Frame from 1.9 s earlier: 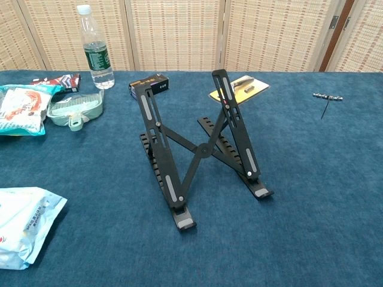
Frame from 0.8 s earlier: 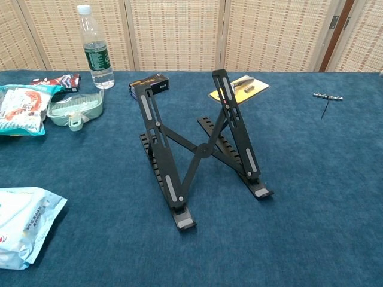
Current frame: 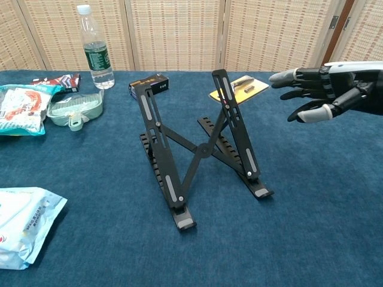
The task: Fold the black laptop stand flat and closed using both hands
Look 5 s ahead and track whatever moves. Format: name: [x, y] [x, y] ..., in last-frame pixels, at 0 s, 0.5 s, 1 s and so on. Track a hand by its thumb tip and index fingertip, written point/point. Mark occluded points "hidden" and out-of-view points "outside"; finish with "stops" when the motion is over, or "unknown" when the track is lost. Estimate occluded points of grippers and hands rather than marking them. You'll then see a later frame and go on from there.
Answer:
black folding laptop stand: [200, 151] [200, 151] [200, 151] [200, 150] [206, 157] [211, 166] [216, 166] [216, 166] [217, 168] stops
right robot hand: [298, 117]/[269, 79] [260, 106]/[241, 74] [238, 100]/[224, 72] [266, 90]/[235, 59] [336, 114]/[271, 65] [382, 144]/[293, 79] [367, 141]/[287, 69] [323, 131]/[263, 69] [301, 146]/[248, 88] [299, 162]/[247, 112] [311, 148]/[256, 100]

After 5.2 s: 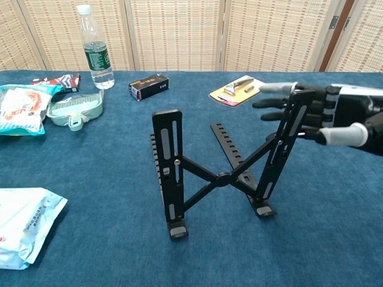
black folding laptop stand: [220, 169] [220, 169] [220, 169] [220, 169] [220, 169] [220, 169] [220, 170] [219, 169] [213, 167] [202, 172] [202, 174]
left robot hand: outside [0, 210]/[53, 143] [42, 230]/[113, 154] [75, 243]/[147, 164] [103, 253]/[170, 170] [108, 257]/[175, 172] [92, 233]/[154, 150] [33, 174]/[82, 90] [0, 137]/[33, 59] [8, 134]/[38, 59] [51, 150]/[98, 78]
right robot hand: [317, 137]/[260, 88] [358, 51]/[294, 10] [370, 53]/[305, 13] [381, 55]/[313, 13] [382, 57]/[322, 14] [382, 63]/[325, 18] [372, 84]/[312, 34] [317, 131]/[267, 72] [269, 112]/[240, 58] [263, 82]/[248, 14] [307, 113]/[266, 27]

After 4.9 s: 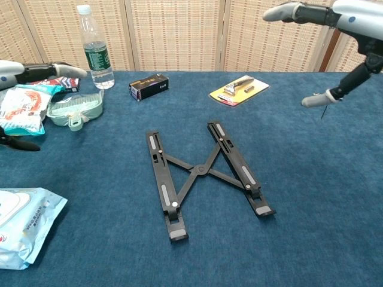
black folding laptop stand: [202, 174] [202, 174] [202, 174] [202, 174] [202, 174] [202, 174] [199, 175] [198, 175] [193, 175] [190, 172] [186, 170]
left robot hand: [40, 148]/[87, 74] [97, 157]/[141, 96] [119, 161]/[157, 105] [137, 165]/[170, 110] [139, 167]/[169, 112] [138, 170]/[168, 116] [141, 172]/[169, 119] [145, 175]/[173, 122] [148, 176]/[174, 124] [153, 178]/[178, 127] [154, 182]/[182, 130]
right robot hand: [302, 103]/[263, 17] [329, 149]/[275, 69] [315, 179]/[259, 113] [301, 188]/[248, 129] [282, 191]/[233, 135] [265, 184]/[220, 127] [258, 184]/[211, 129] [255, 186]/[209, 131] [248, 188]/[202, 133] [239, 186]/[193, 130] [232, 185]/[185, 128]

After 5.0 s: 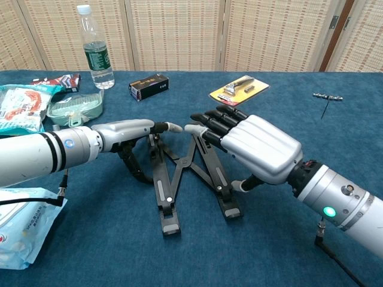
black folding laptop stand: [186, 170] [183, 169] [179, 170] [179, 170] [179, 170] [174, 170] [162, 169] [154, 168] [149, 167] [146, 166] [144, 165]
left robot hand: [154, 182]/[182, 130] [155, 187]/[186, 134] [130, 171]/[161, 118] [76, 146]/[104, 88] [57, 149]/[84, 88] [54, 150]/[80, 90] [50, 150]/[76, 90] [49, 151]/[74, 91] stops
right robot hand: [232, 185]/[185, 128] [227, 182]/[178, 127] [226, 181]/[175, 124] [237, 174]/[163, 141] [230, 181]/[156, 165] [214, 189]/[143, 176] [196, 191]/[128, 179] [186, 192]/[118, 180] [180, 192]/[112, 179] [173, 189]/[109, 177] [167, 189]/[107, 177]

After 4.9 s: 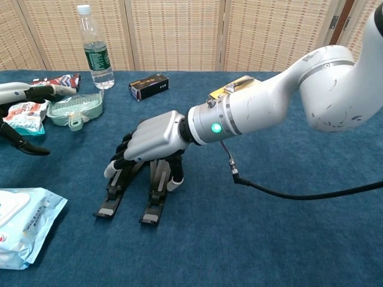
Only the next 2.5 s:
black folding laptop stand: [144, 165] [145, 166] [157, 164] [162, 162] [163, 164] [163, 166]
left robot hand: [50, 153]/[76, 91] [50, 155]/[76, 93] [54, 157]/[81, 96] [57, 159]/[85, 98] [57, 158]/[85, 96] [51, 152]/[80, 89]
right robot hand: [168, 190]/[105, 176] [163, 187]/[113, 177] [168, 180]/[135, 176] [171, 177]/[146, 174] [172, 176]/[128, 165] [189, 156]/[134, 136]

